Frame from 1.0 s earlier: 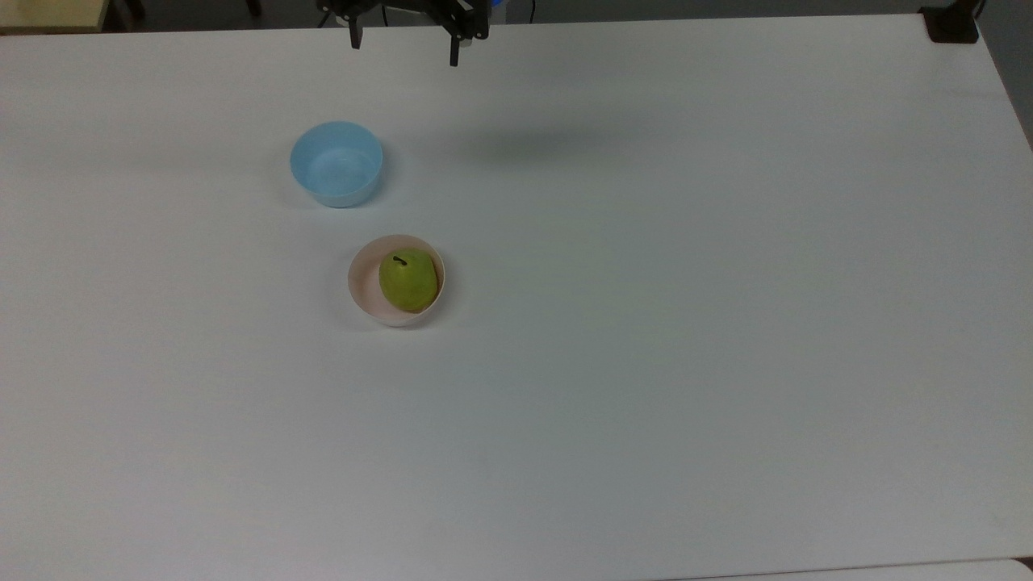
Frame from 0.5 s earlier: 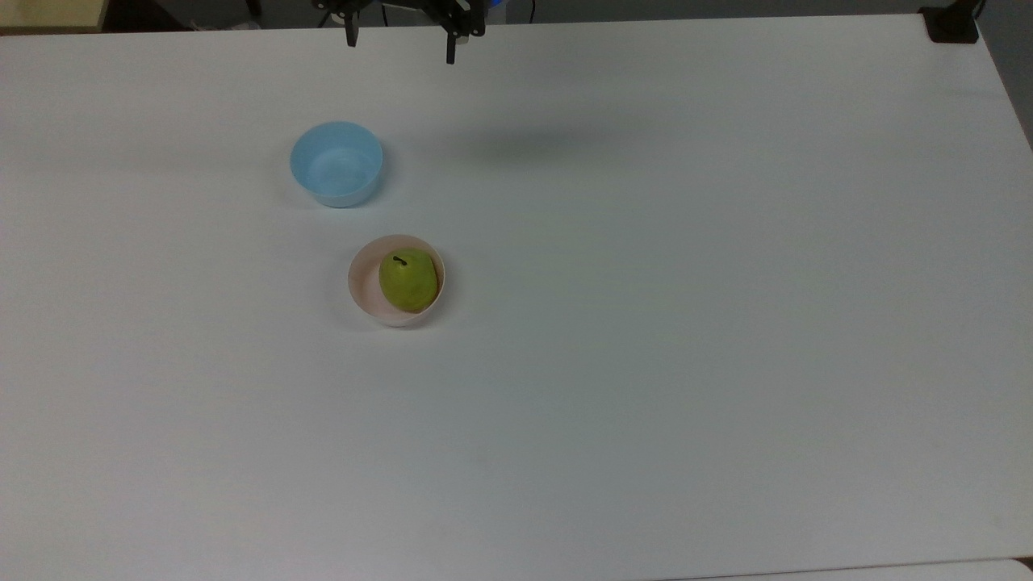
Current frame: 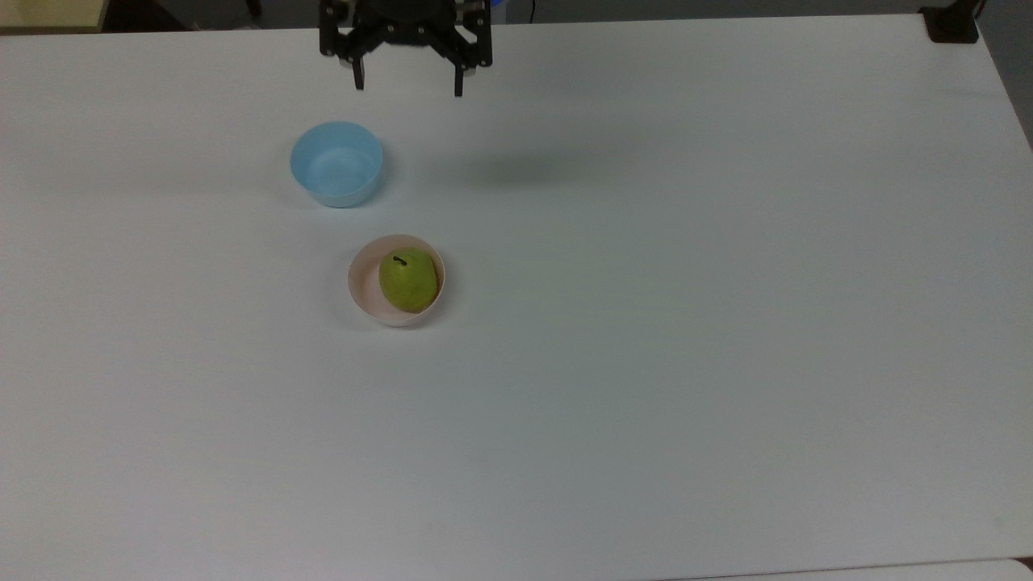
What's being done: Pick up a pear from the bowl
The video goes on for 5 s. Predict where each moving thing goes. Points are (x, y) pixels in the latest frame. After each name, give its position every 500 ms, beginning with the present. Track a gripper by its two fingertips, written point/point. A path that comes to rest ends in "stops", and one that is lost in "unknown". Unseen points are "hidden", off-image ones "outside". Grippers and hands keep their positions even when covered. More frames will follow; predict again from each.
green pear: (408, 279) (408, 279) (408, 279) (408, 279) (407, 279) (402, 280) (392, 263) (357, 243) (272, 249) (217, 275) (214, 300)
gripper: (364, 81)/(452, 87) (361, 157)/(445, 158) (363, 219)/(441, 219) (365, 261)/(432, 261) (372, 269)/(431, 269) (380, 278)/(425, 277) (371, 255)/(419, 255) (348, 231)/(400, 232) (232, 224)/(285, 224) (187, 279)/(236, 281) (188, 297)/(243, 299)

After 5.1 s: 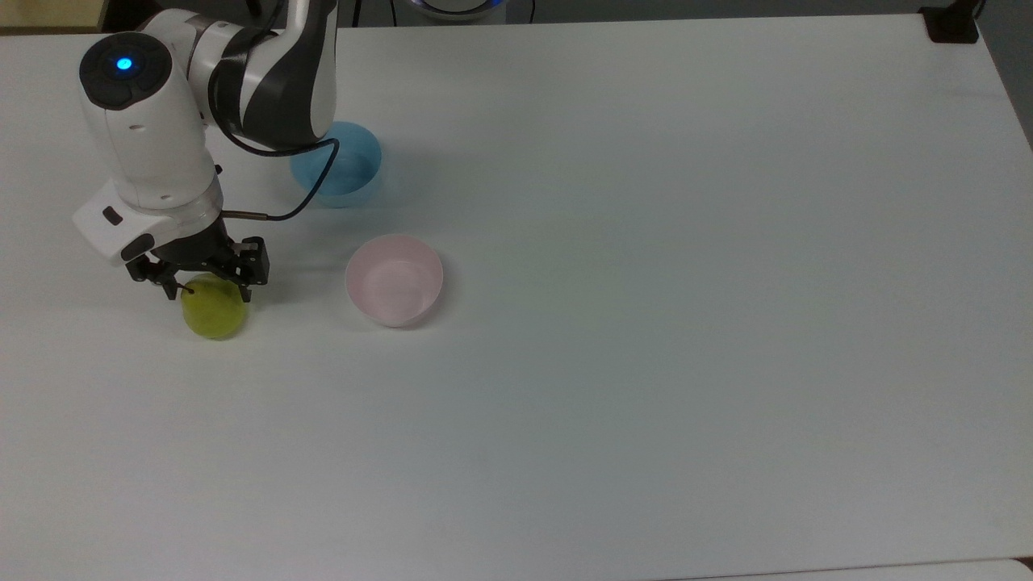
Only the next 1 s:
gripper: (182, 296)/(247, 298) (207, 252)/(290, 254) (325, 160)/(412, 165)

